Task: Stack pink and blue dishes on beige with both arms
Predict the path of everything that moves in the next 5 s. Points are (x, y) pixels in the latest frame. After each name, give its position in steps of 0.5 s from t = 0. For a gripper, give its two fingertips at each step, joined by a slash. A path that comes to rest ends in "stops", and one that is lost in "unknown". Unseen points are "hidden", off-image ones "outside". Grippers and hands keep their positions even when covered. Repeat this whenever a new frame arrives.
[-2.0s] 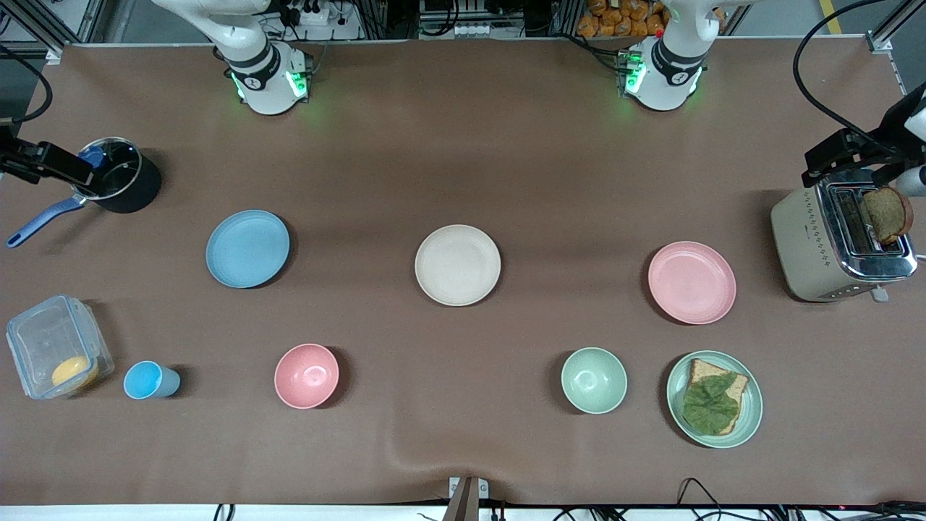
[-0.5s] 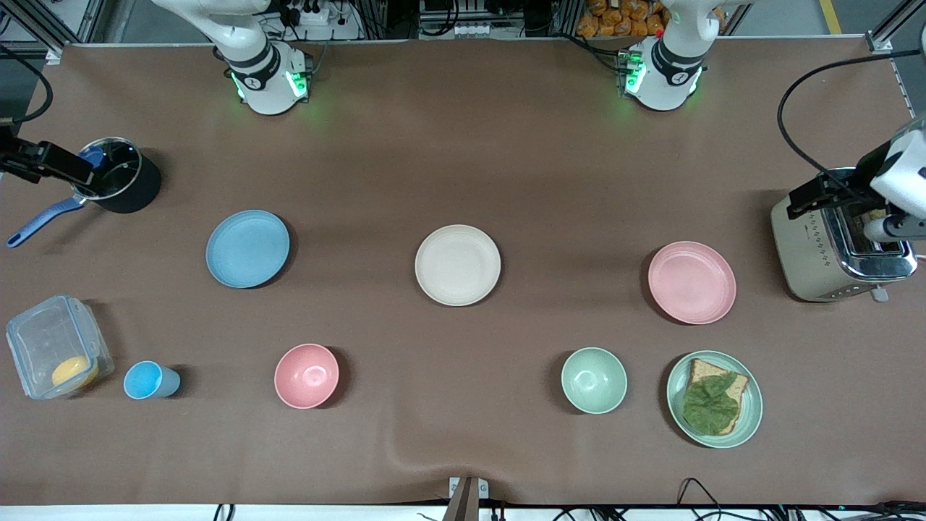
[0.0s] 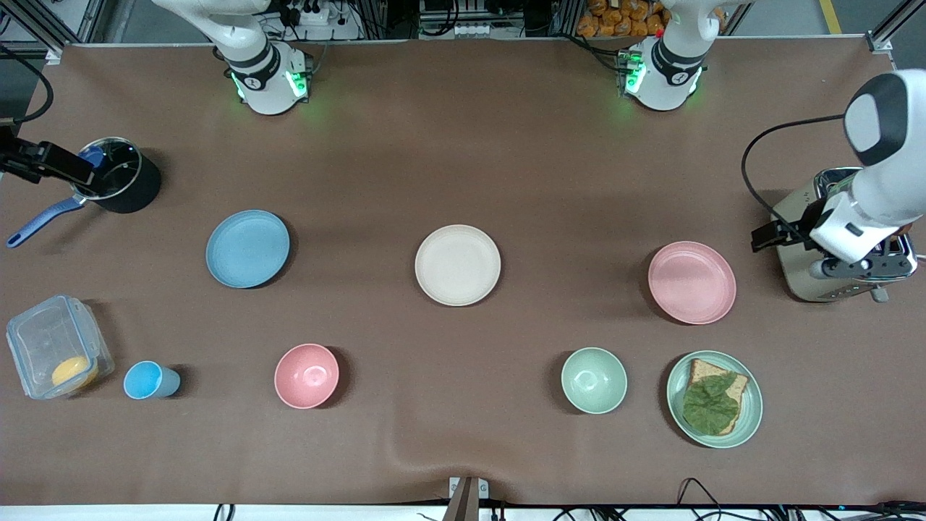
pink plate: (692, 282) (692, 282) (692, 282) (692, 282) (692, 282) (694, 280) (684, 287) (612, 275) (525, 255) (463, 243) (461, 252)
robot's left gripper: (756, 249)/(803, 246) (747, 260)/(793, 257) (736, 267)/(777, 264) (726, 273)/(763, 269) (722, 274)/(757, 270) (723, 275)/(740, 273) (724, 283)/(727, 282) (674, 279)/(676, 279) (569, 248)/(570, 248) (501, 236)/(503, 236) (498, 246)/(500, 245)
robot's right gripper: (44, 178)/(100, 187) (53, 188)/(108, 195) (56, 200)/(110, 203) (55, 199)/(109, 203) (81, 222)/(130, 227) (121, 243)/(163, 243) (149, 255)/(186, 249) (173, 259)/(206, 253) (188, 260)/(220, 253) (210, 258)/(222, 255) (215, 257)/(217, 257)

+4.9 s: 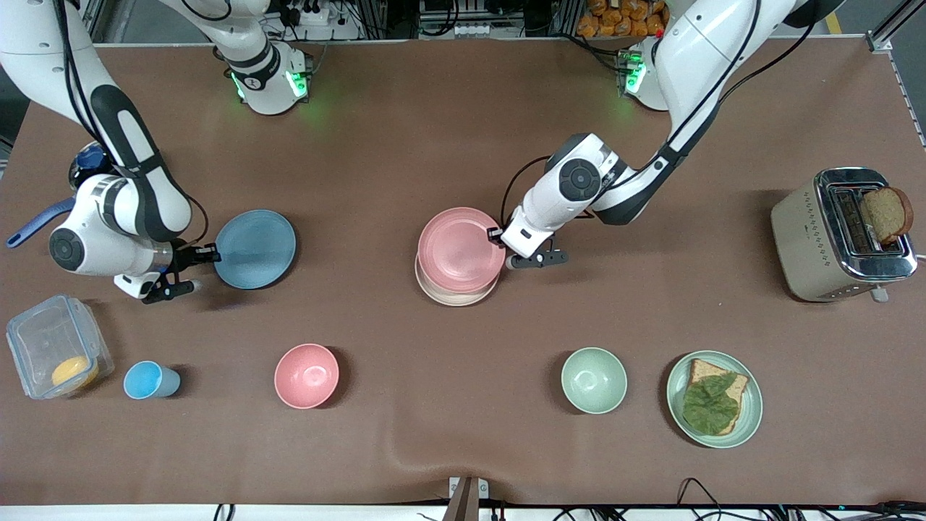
blue plate: (255, 249) (247, 249) (249, 250) (293, 252) (369, 250) (426, 258) (452, 258) stops
robot's left gripper: (500, 244)/(502, 244) (497, 254)/(499, 253) (483, 265)/(509, 263) (564, 288)/(610, 285) (667, 268)/(725, 263) (714, 260)/(773, 250) (725, 255)/(786, 245) (757, 244)/(818, 234) (776, 227)/(839, 221) (773, 219)/(836, 213) (764, 209)/(826, 204)
robot's right gripper: (216, 258)/(218, 257) (207, 257)/(208, 257) (201, 258)/(202, 258) (246, 256)/(247, 256) (326, 247)/(327, 247) (391, 254)/(392, 254) (410, 251)/(411, 252) (415, 251)/(424, 252) (390, 260)/(423, 263) (284, 270)/(322, 276) (187, 272)/(231, 277)

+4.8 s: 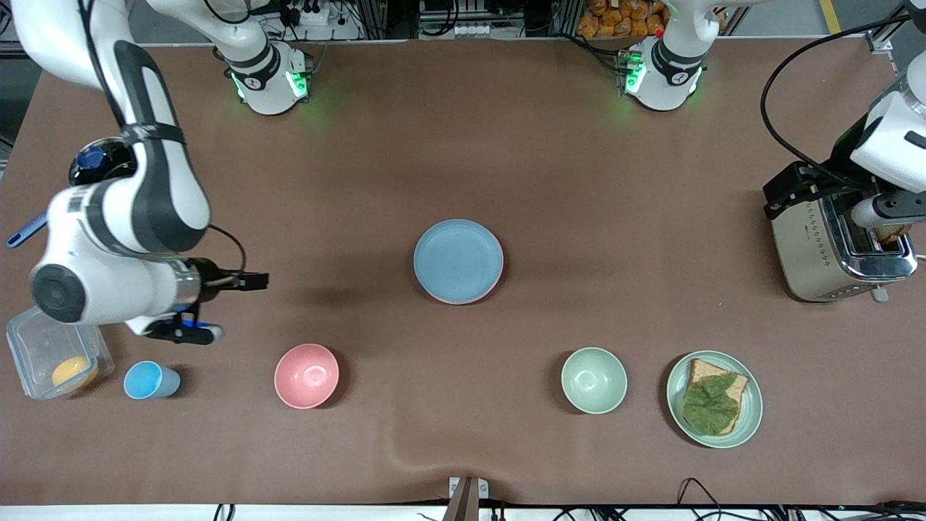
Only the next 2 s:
robot's left gripper: (769, 214)/(832, 209) (759, 198)/(821, 194) (759, 185)/(822, 182) (765, 179)/(827, 176) (767, 180)/(829, 177)
robot's right gripper: (222, 274)/(264, 278) (129, 243)/(176, 250) (63, 209)/(116, 220) (34, 193)/(90, 205) (35, 194)/(93, 202)

